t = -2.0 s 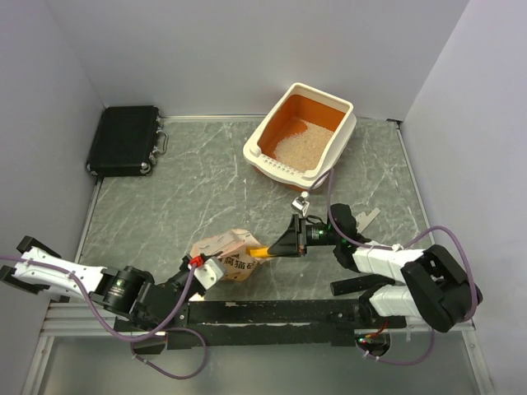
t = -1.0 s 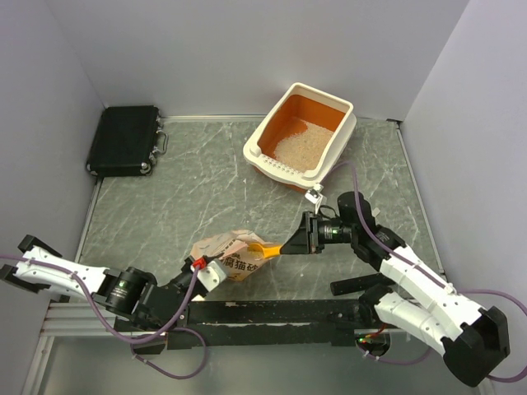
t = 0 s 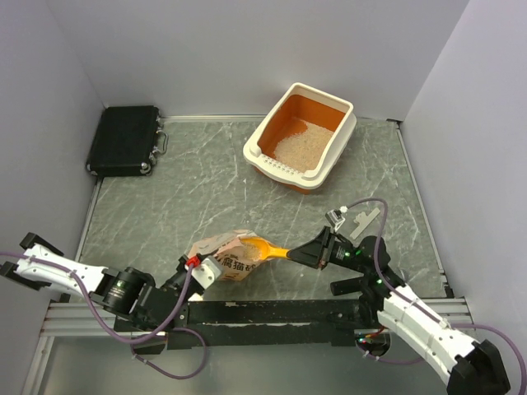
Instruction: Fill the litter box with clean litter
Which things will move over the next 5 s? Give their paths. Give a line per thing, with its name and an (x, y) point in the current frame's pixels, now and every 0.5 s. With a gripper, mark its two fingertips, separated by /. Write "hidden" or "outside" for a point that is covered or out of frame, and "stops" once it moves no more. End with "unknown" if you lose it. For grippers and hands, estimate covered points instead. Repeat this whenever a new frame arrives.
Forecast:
yellow plastic scoop: (260, 249) (263, 250) (266, 250) (267, 251) (266, 246) (266, 237) (268, 207) (271, 175) (282, 156) (285, 145) (283, 145)
robot's left gripper: (219, 251)/(219, 252) (217, 251)/(217, 251) (215, 250)/(216, 250) (212, 251)/(212, 251) (207, 247)/(208, 247) stops
robot's right gripper: (287, 253)/(287, 254) (292, 255)/(292, 256) (295, 254)/(296, 255) (298, 255)/(298, 257) (298, 249)/(298, 251) (299, 246)/(299, 247) (300, 221)/(299, 223) (290, 187)/(289, 191) (292, 164)/(292, 168) (302, 162)/(302, 166) (295, 142)/(298, 146)

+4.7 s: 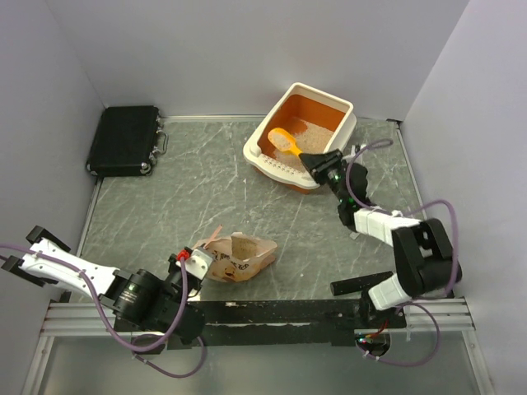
cream and orange litter box: (300, 137) (300, 137) (296, 136) (293, 136) (260, 152) (248, 169) (266, 169) (282, 165) stops
tan printed litter bag: (236, 258) (236, 258) (236, 258) (236, 258) (236, 258) (235, 257) (234, 257) (234, 257) (234, 257) (229, 260) (221, 263)
yellow plastic scoop: (285, 143) (282, 146) (274, 148) (266, 150) (242, 173) (259, 187) (278, 179) hidden (297, 160) (278, 199) (269, 226)
robot's right gripper: (300, 155)/(302, 159) (296, 151)/(300, 155) (293, 155)/(298, 158) (273, 150)/(279, 151) (255, 172)/(259, 171) (267, 194)/(272, 190) (301, 171)/(307, 168) (297, 169)/(304, 165) (301, 170)/(309, 166) (297, 213)/(303, 209) (303, 223)/(307, 219)

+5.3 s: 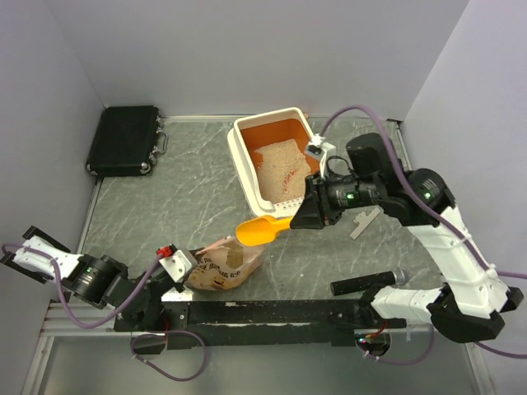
tan printed litter bag: (222, 264) (223, 268) (231, 273) (237, 275) (234, 274) stops
yellow plastic scoop: (263, 230) (260, 249) (260, 262) (264, 264) (263, 264) (256, 268) (254, 267) (260, 258) (264, 254) (266, 248) (267, 248)
robot's left gripper: (206, 250)/(206, 250) (211, 256)/(211, 257) (225, 270)/(225, 270) (248, 262)/(248, 262) (239, 246)/(240, 246) (238, 253)/(238, 253) stops
robot's right gripper: (291, 225)/(296, 222) (281, 237)/(287, 234) (274, 255)/(279, 252) (273, 257)/(279, 253) (273, 258)/(278, 254) (261, 266)/(266, 264) (264, 264)/(268, 264) (276, 246)/(278, 247) (284, 247)/(285, 249) (290, 242)/(291, 244) (296, 244)/(296, 246)

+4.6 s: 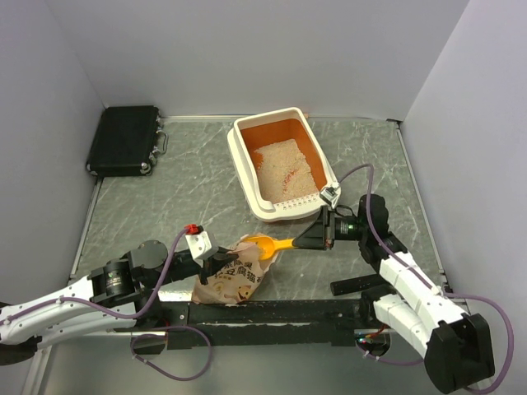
yellow plastic scoop: (266, 247) (268, 249) (268, 249) (269, 247) (269, 243) (273, 228) (285, 203) (304, 181) (309, 168) hidden hidden
robot's right gripper: (292, 242)/(293, 244) (297, 245)/(296, 247) (298, 248)/(297, 251) (300, 247)/(299, 249) (301, 247)/(300, 249) (306, 236)/(305, 239) (313, 216)/(312, 219) (324, 195)/(325, 199) (319, 171)/(325, 174) (297, 164)/(305, 162) (302, 189)/(310, 186)

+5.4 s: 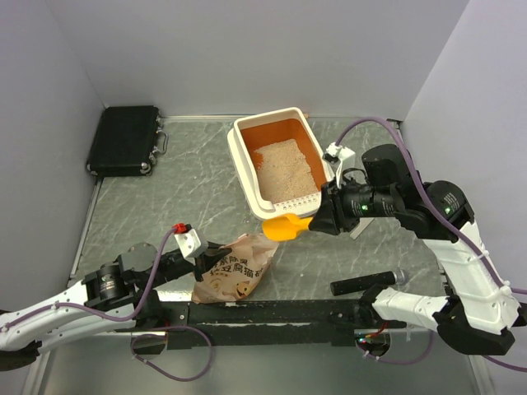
yellow plastic scoop: (286, 226) (273, 241) (263, 255) (254, 266) (246, 268) (244, 261) (253, 257) (260, 255) (264, 252) (267, 248) (269, 242)
robot's left gripper: (231, 248)/(231, 248) (231, 248)/(231, 248) (232, 248)/(232, 249) (234, 251)/(235, 251) (234, 251)/(234, 252) (234, 251)/(234, 251) (234, 251)/(234, 251) (233, 248)/(233, 249) (231, 246)/(232, 246) (227, 241)/(227, 242) (223, 238)/(223, 238)
robot's right gripper: (310, 226)/(316, 221) (297, 240)/(302, 237) (276, 244)/(282, 242) (258, 264)/(262, 265) (255, 264)/(258, 267) (261, 253)/(263, 256) (275, 252)/(276, 254) (285, 252)/(286, 253) (292, 251)/(293, 253) (296, 252)/(297, 254) (299, 249)/(299, 251)

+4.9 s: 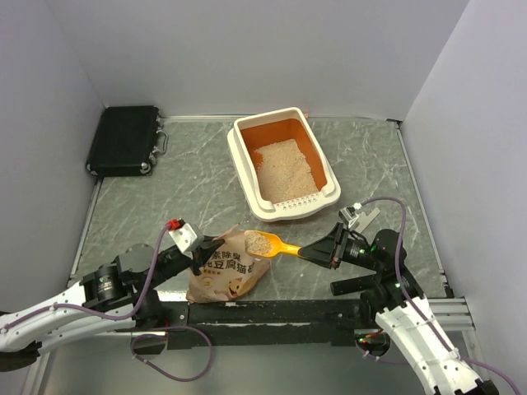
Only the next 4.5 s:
yellow plastic scoop: (268, 245) (274, 226) (281, 205) (292, 189) (304, 173) hidden (310, 158) (269, 187) (239, 209) (238, 218)
robot's right gripper: (298, 250)/(298, 253) (302, 242)/(302, 245) (307, 220)/(306, 223) (310, 201)/(311, 206) (308, 160)/(314, 162) (301, 179)/(309, 177) (327, 162)/(336, 162) (283, 204)/(289, 202) (253, 210)/(259, 208) (246, 220)/(261, 215)

